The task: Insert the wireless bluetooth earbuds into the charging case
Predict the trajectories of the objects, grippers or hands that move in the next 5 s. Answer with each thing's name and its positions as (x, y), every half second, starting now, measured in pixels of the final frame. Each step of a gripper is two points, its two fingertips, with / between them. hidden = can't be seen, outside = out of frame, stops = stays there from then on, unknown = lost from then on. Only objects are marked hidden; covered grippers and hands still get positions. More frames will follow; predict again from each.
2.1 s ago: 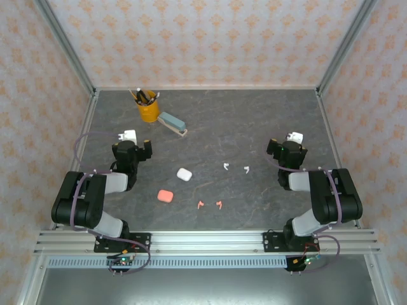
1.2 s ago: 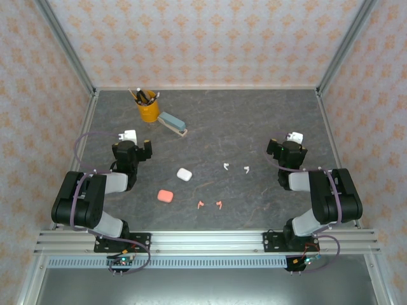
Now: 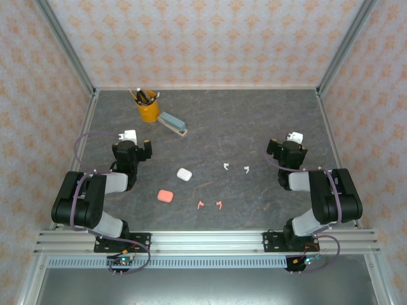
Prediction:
robot's left gripper: (123, 144)/(145, 142) (122, 144)/(143, 141) (112, 126)/(135, 119) (124, 143)/(145, 131) (121, 145)/(138, 129) (116, 147)/(133, 130) (116, 149)/(132, 132) (117, 149)/(133, 132) (117, 149)/(133, 132) (118, 150)/(134, 133) (123, 151)/(139, 134)
robot's right gripper: (276, 141)/(297, 147) (278, 138)/(299, 145) (282, 113)/(302, 126) (234, 143)/(254, 153) (188, 157)/(210, 166) (179, 165)/(200, 173) (177, 169)/(195, 176) (176, 170)/(193, 176) (177, 172)/(193, 177) (180, 172)/(193, 175) (195, 169)/(208, 170)

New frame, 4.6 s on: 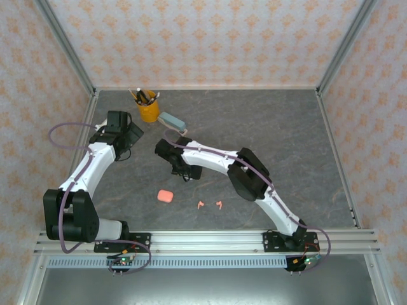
white charging case: (187, 174) (192, 172) (196, 170) (201, 166) (205, 157) (209, 149) (210, 144) stops
robot's left gripper: (119, 150)/(135, 133) (125, 152)/(141, 135) (135, 152)/(152, 137) (137, 152)/(154, 137) (139, 154)/(156, 140) (156, 153)/(171, 141) (185, 156)/(199, 151) (195, 154)/(206, 151) (199, 147)/(208, 144) (202, 146)/(211, 143) (204, 145)/(210, 143)
robot's right gripper: (182, 172)/(196, 175) (195, 168)/(208, 170) (194, 168)/(210, 169) (195, 168)/(209, 170) (195, 165)/(207, 167) (206, 145)/(216, 151) (208, 139)/(218, 146) (206, 137)/(215, 145) (206, 138)/(215, 146) stops

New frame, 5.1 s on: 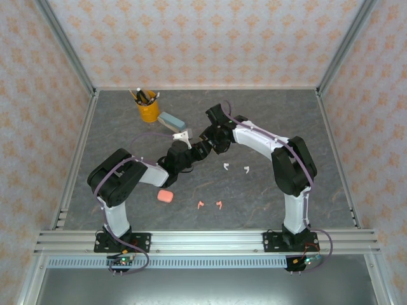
white charging case: (209, 142) (209, 142) (209, 142) (212, 143) (217, 142) (219, 142) (219, 142) (219, 142) (215, 135) (215, 129) (217, 123)
robot's left gripper: (204, 145)/(210, 143) (205, 145)/(211, 143) (208, 143)/(211, 142) (210, 145)/(213, 145) (215, 142)/(218, 142) (218, 142)/(220, 142) (218, 142)/(221, 142) (218, 143)/(220, 143) (215, 139)/(217, 138) (215, 125)/(216, 124) (216, 123)/(217, 122)
robot's right gripper: (204, 140)/(213, 148) (204, 139)/(213, 148) (205, 137)/(214, 147) (229, 126)/(241, 141) (232, 138)/(245, 145) (227, 138)/(239, 144) (223, 141)/(234, 147) (229, 140)/(239, 147) (234, 134)/(240, 144) (233, 123)/(232, 137) (226, 120)/(223, 131)

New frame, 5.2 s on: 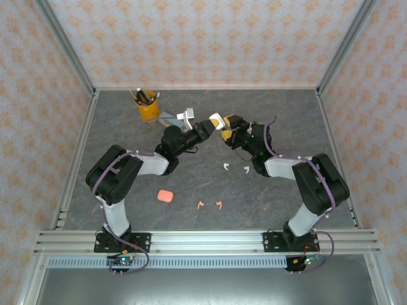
white charging case: (217, 121) (219, 125) (220, 123) (221, 122) (222, 122) (228, 121) (229, 118) stops
robot's left gripper: (216, 123)/(217, 122) (218, 126)/(220, 125) (219, 125)/(221, 124) (220, 124)/(221, 123) (219, 126)/(224, 122) (203, 123)/(214, 118) (199, 121)/(211, 120) (206, 125)/(215, 125) (217, 120)/(224, 119) (223, 118)/(228, 118) (225, 119)/(228, 119)
robot's right gripper: (225, 118)/(223, 128) (225, 118)/(223, 126) (224, 119)/(223, 124) (225, 120)/(225, 122) (228, 120)/(228, 122) (234, 118)/(234, 120) (232, 112)/(233, 113) (231, 113)/(231, 114) (231, 111)/(231, 112) (228, 112)/(228, 113) (227, 112)/(228, 114)

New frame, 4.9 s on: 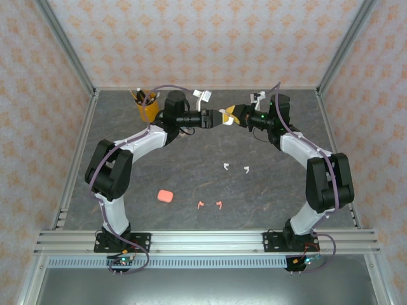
white charging case: (226, 118) (226, 119) (225, 121) (225, 121) (225, 122) (225, 123) (219, 127) (212, 132) (207, 132) (207, 131) (206, 127)
robot's left gripper: (224, 118)/(228, 118) (225, 121)/(227, 121) (225, 123)/(227, 123) (224, 123)/(227, 124) (225, 124)/(226, 125) (224, 125)/(225, 125) (217, 128)/(219, 129) (212, 138)/(216, 140) (203, 136)/(207, 139) (208, 133)/(211, 136) (206, 131)/(210, 134)
robot's right gripper: (228, 112)/(228, 113) (227, 113)/(227, 114) (226, 115)/(227, 116) (226, 115)/(227, 116) (226, 116)/(226, 117) (228, 111)/(231, 119) (245, 113)/(252, 123) (243, 151)/(258, 158) (233, 164)/(249, 167) (227, 161)/(242, 164) (223, 161)/(236, 164)

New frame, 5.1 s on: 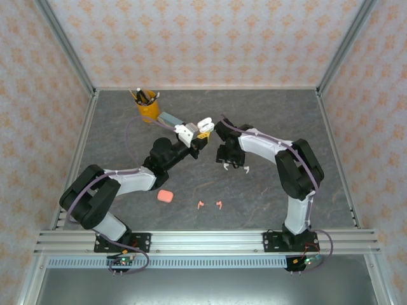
white charging case: (205, 126) (205, 125) (205, 125) (205, 125) (205, 125) (205, 125) (206, 125) (210, 123) (213, 121) stops
white earbud: (226, 166) (226, 166) (226, 166) (227, 166) (228, 165) (231, 161) (235, 154) hidden hidden hidden hidden
robot's left gripper: (205, 129)/(209, 132) (205, 127)/(208, 130) (205, 127)/(208, 130) (205, 127)/(208, 130) (205, 127)/(208, 130) (205, 127)/(208, 130) (205, 128)/(208, 131) (207, 126)/(210, 129) (212, 123)/(216, 127) (216, 121)/(219, 125) (217, 122)/(220, 125)
robot's right gripper: (222, 161)/(235, 163) (222, 164)/(233, 165) (224, 164)/(232, 165) (225, 164)/(230, 165) (225, 163)/(230, 164) (230, 159)/(234, 160) (234, 145)/(239, 146) (235, 123)/(240, 124) (227, 111)/(232, 112) (225, 109)/(229, 109) (222, 108)/(225, 109)

